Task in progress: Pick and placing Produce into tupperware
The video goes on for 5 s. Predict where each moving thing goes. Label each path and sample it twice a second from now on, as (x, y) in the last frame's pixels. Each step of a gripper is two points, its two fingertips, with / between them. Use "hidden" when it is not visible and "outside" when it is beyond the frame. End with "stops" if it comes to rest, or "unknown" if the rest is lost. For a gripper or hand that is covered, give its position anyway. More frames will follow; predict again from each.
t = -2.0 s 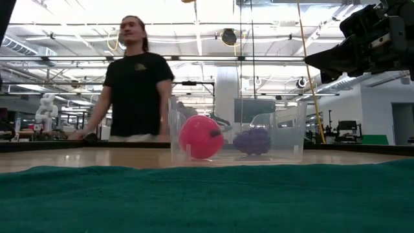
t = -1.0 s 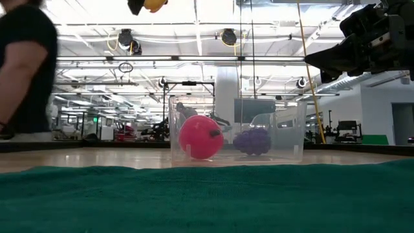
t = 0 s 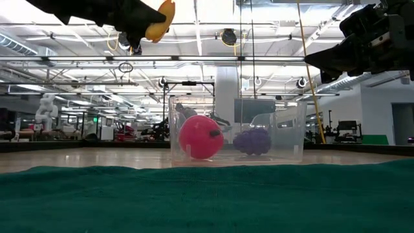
yellow toy banana bunch: (160, 21) (165, 14) (180, 9) (191, 11) (197, 17) (207, 37) (221, 77) (221, 81) (221, 85) (222, 96) (218, 107)
robot's left gripper: (169, 28)/(167, 19) (173, 20)/(171, 11) (188, 16)/(187, 6) (202, 21)/(201, 11) (202, 28)/(202, 18) (212, 50)/(213, 41) (225, 84)/(227, 78) (225, 100)/(228, 94) (225, 99)/(228, 89) (226, 106)/(230, 97) (220, 118)/(223, 112)

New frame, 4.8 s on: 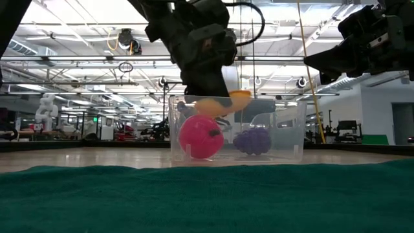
yellow toy banana bunch: (223, 104) (212, 112) (210, 116) (209, 125) (208, 133) (208, 133) (208, 133) (208, 133) (210, 134) (213, 140) (211, 144)
clear plastic container: (237, 130) (237, 130) (237, 130) (233, 130) (228, 130) (227, 130) (227, 130) (228, 130) (227, 128) (222, 122) (219, 127)
red toy apple: (201, 137) (201, 137) (201, 137) (198, 137) (193, 137) (193, 137) (193, 137) (194, 137) (195, 135) (188, 128) (182, 134)
robot's left gripper: (227, 114)/(230, 107) (215, 122)/(216, 117) (215, 122)/(217, 118) (214, 136)/(215, 132) (212, 142)/(212, 140) (212, 142)/(212, 141) (213, 142)/(212, 141) (212, 142)/(212, 140) (213, 146)/(212, 143) (213, 156)/(212, 154) (213, 158)/(210, 158)

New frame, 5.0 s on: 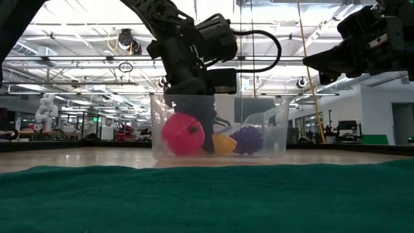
red toy apple: (182, 134) (178, 136) (173, 136) (168, 136) stops
robot's left gripper: (213, 158)/(210, 158) (218, 151)/(213, 151) (219, 150)/(212, 150) (224, 126)/(217, 122) (233, 103)/(230, 100) (229, 103)/(229, 102) (215, 93)/(215, 93) (208, 24)/(208, 24) outside outside outside
robot's right gripper: (301, 63)/(301, 63) (301, 63)/(301, 63) (302, 65)/(302, 65) (302, 65)/(302, 65) (302, 65)/(302, 65) (302, 65)/(302, 65) (302, 66)/(302, 66) (301, 67)/(301, 67) (301, 64)/(301, 64) (300, 59)/(300, 59) (298, 55)/(298, 55)

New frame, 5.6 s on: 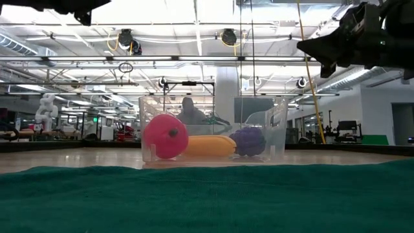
robot's left gripper: outside (99, 17)/(99, 17) (97, 40)/(97, 40) (93, 31)/(93, 31) (92, 38)/(92, 38) (91, 32)/(91, 32) (95, 51)/(94, 51) (94, 57)/(94, 57) (92, 55)/(92, 54) (94, 57)/(94, 57) (94, 57)/(94, 57)
robot's right gripper: (296, 47)/(296, 47) (297, 47)/(297, 47) (296, 50)/(296, 50) (308, 42)/(308, 42) (320, 34)/(320, 34) (320, 41)/(320, 41) (321, 42)/(321, 42) (323, 45)/(323, 45) stops

